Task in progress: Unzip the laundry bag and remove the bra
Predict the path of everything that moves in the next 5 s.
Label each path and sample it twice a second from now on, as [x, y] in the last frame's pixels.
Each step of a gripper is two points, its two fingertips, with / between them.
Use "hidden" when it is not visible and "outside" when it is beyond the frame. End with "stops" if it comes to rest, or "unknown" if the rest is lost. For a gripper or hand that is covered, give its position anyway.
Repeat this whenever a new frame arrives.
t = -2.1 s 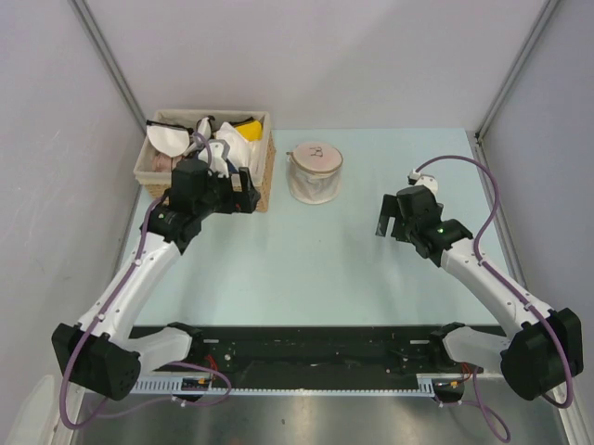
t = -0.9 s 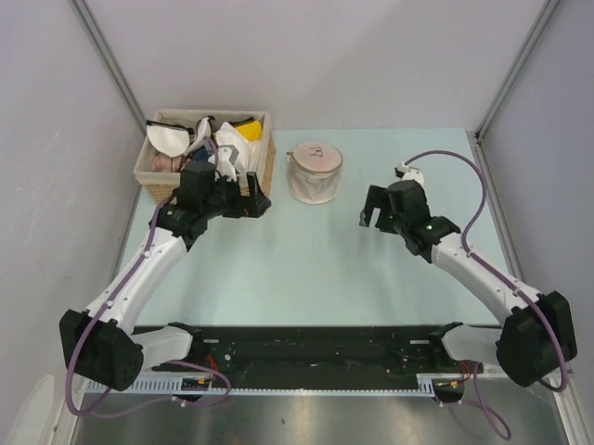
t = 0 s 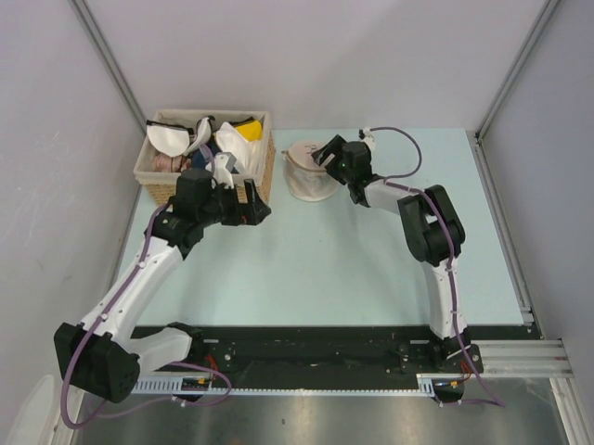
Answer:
beige mesh laundry bag: [311, 171] [310, 171] [313, 176] [329, 209] [333, 218] [334, 219] [330, 223] [323, 229] [316, 228] [303, 228] [280, 227]
robot's left gripper: [242, 209]/[269, 210] [238, 212]/[266, 213] [237, 214]/[265, 216] [237, 215]/[264, 216] [243, 221]/[270, 222] [266, 224]/[291, 226] [261, 223]/[288, 225] [276, 228]/[300, 227] [280, 242]/[297, 234] [290, 234]/[290, 234] [272, 224]/[272, 224]
robot's right gripper: [314, 155]/[330, 168] [312, 161]/[330, 175] [323, 166]/[323, 166] [356, 207]/[356, 207] [360, 215]/[386, 221] [340, 214]/[364, 224] [333, 217]/[333, 217] [327, 232]/[327, 232] [321, 224]/[321, 224] [322, 226]/[328, 232] [326, 216]/[337, 219]

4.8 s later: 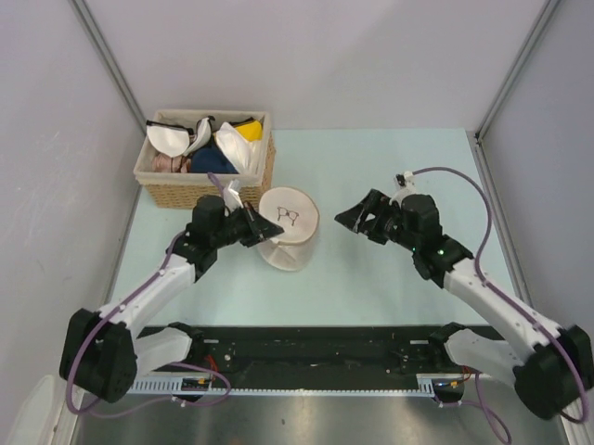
beige mesh laundry bag: [289, 228] [270, 226] [265, 225] [265, 225] [265, 225] [265, 225] [271, 223] [282, 222] [286, 225] [290, 225] [292, 226]
robot's left gripper: [282, 229]/[282, 229] [268, 228]/[268, 228] [269, 229]/[269, 229] [268, 229]/[268, 229] [268, 229]/[268, 229] [268, 228]/[268, 228] [274, 224]/[274, 224] [278, 226]/[281, 226] [268, 222]/[293, 219] [276, 249]/[297, 241] [295, 245]/[296, 244]
robot's right gripper: [337, 217]/[355, 225] [284, 254]/[298, 255] [257, 250]/[270, 250] [256, 250]/[267, 251] [258, 248]/[265, 249] [265, 247]/[265, 247] [298, 244]/[298, 244] [310, 249]/[310, 249] [306, 257]/[306, 257] stops

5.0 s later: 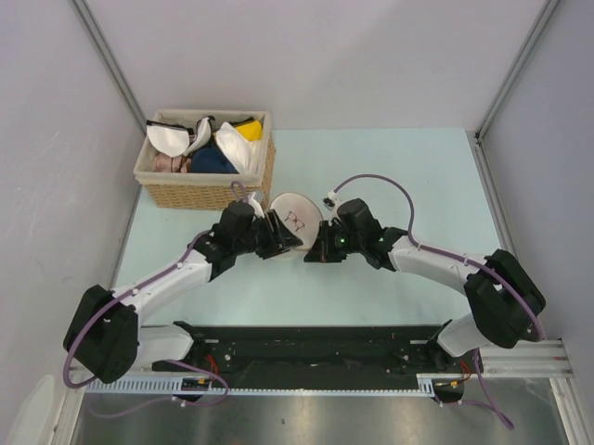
beige mesh laundry bag: [291, 226] [303, 219] [319, 220] [330, 227] [330, 227] [333, 224] [333, 219] [339, 218] [349, 221] stops
robot's left gripper: [291, 247]/[301, 242] [302, 229]/[302, 229] [311, 229]/[323, 227] [300, 246]/[321, 241] [320, 252]/[339, 245] [335, 241]/[335, 241] [323, 232]/[323, 232] [320, 224]/[330, 224] [307, 228]/[327, 222] [337, 233]/[355, 223] [346, 226]/[346, 226]
robot's right gripper: [306, 259]/[306, 259] [329, 241]/[329, 241] [344, 257]/[344, 257] [346, 263]/[346, 263] [342, 263]/[342, 263] [345, 261]/[345, 261] [358, 244]/[358, 244] [363, 239]/[363, 239] [350, 241]/[350, 241] [352, 242]/[352, 242] [371, 234]/[371, 234]

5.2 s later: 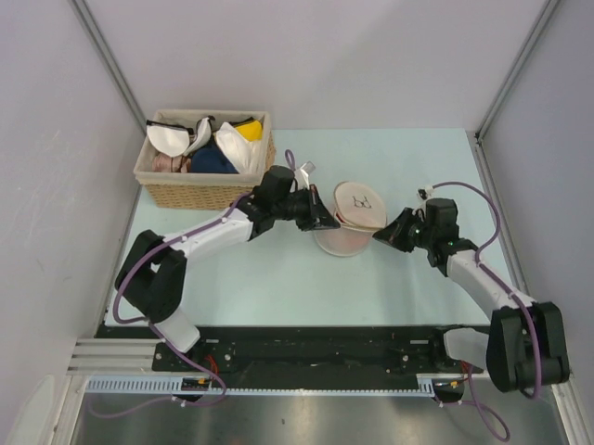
beige mesh laundry bag: [350, 219] [349, 224] [362, 228] [360, 228] [361, 229] [360, 229] [361, 228] [359, 227] stops
red bra: [348, 223] [351, 225] [368, 225] [367, 226] [368, 226] [368, 227] [367, 230] [365, 230] [360, 227] [353, 228] [350, 229]
robot's left gripper: [338, 224]/[338, 224] [334, 224]/[334, 224] [328, 216]/[328, 216] [338, 230]/[358, 230] [338, 232]/[358, 231] [341, 237]/[361, 237] [339, 239]/[359, 240] [339, 239]/[359, 240] [339, 240]/[359, 241] [342, 234]/[363, 235] [360, 208]/[380, 209]
robot's right gripper: [376, 235]/[376, 235] [383, 229]/[383, 229] [399, 228]/[399, 228] [395, 231]/[395, 231] [413, 224]/[427, 233] [366, 220]/[385, 220] [371, 216]/[389, 217] [372, 215]/[386, 216] [382, 200]/[382, 200] [385, 211]/[385, 211] [387, 214]/[387, 214]

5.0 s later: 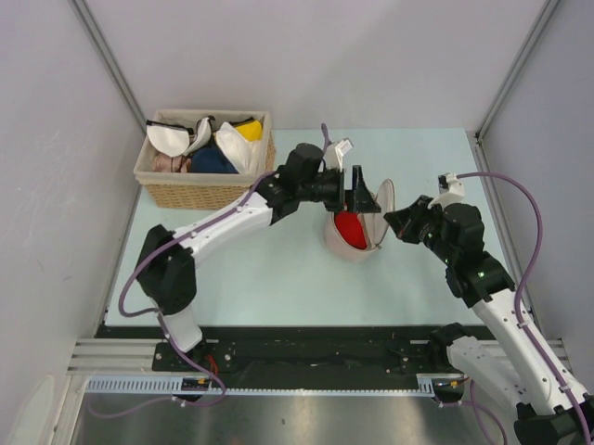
beige mesh laundry bag: [359, 223] [358, 223] [358, 224] [358, 224] [356, 225] [350, 226] [345, 224] [345, 226] [337, 212] [334, 222] [327, 229]
red bra: [350, 229] [348, 231] [347, 231] [349, 232] [350, 228] [351, 218] [351, 215] [351, 215] [350, 199] [363, 201] [363, 202]
robot's left gripper: [360, 208]/[380, 209] [349, 227]/[372, 225] [339, 218]/[364, 220] [334, 221]/[359, 226] [343, 228]/[343, 228] [342, 208]/[342, 208] [346, 205]/[346, 205] [344, 205]/[344, 205] [351, 187]/[351, 187] [362, 191]/[362, 191] [368, 193]/[368, 193]
robot's right gripper: [387, 214]/[387, 214] [389, 215]/[389, 215] [388, 215]/[388, 215] [387, 215]/[387, 215] [388, 216]/[388, 216] [388, 218]/[388, 218] [388, 220]/[388, 220] [389, 224]/[389, 224] [381, 225]/[381, 225] [376, 221]/[376, 221] [356, 229]/[356, 229]

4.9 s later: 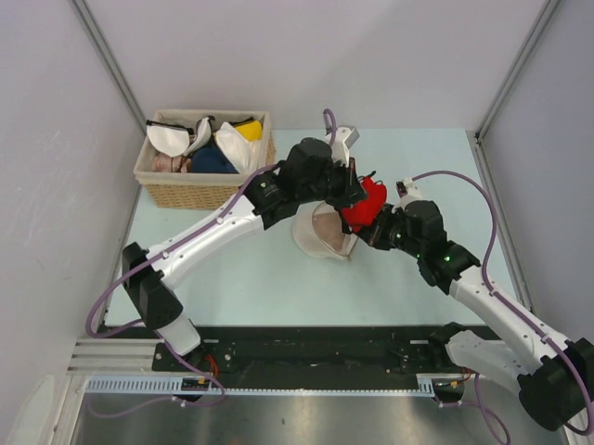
beige mesh laundry bag: [327, 229] [330, 229] [332, 230] [333, 230] [336, 229] [339, 228] [337, 228] stops
red bra: [363, 203] [344, 187] [289, 164] [252, 159] [217, 141] [186, 120] [194, 136] [197, 138] stops
robot's left gripper: [367, 195]/[367, 195] [341, 164]/[341, 164] [250, 134]/[250, 134] [224, 134]/[224, 134] [188, 80]/[188, 80] [173, 89]/[173, 89] [180, 135]/[180, 135] [179, 162]/[200, 144] [217, 143]/[248, 136] [328, 227]/[353, 234] [334, 216]/[356, 221]
robot's right gripper: [355, 230]/[355, 230] [362, 230]/[362, 230] [364, 231]/[364, 231] [365, 230]/[365, 230] [364, 231]/[364, 231] [382, 223]/[382, 223] [376, 217]/[376, 217] [380, 214]/[380, 214] [366, 220]/[366, 220] [368, 221]/[368, 221] [372, 223]/[372, 223]

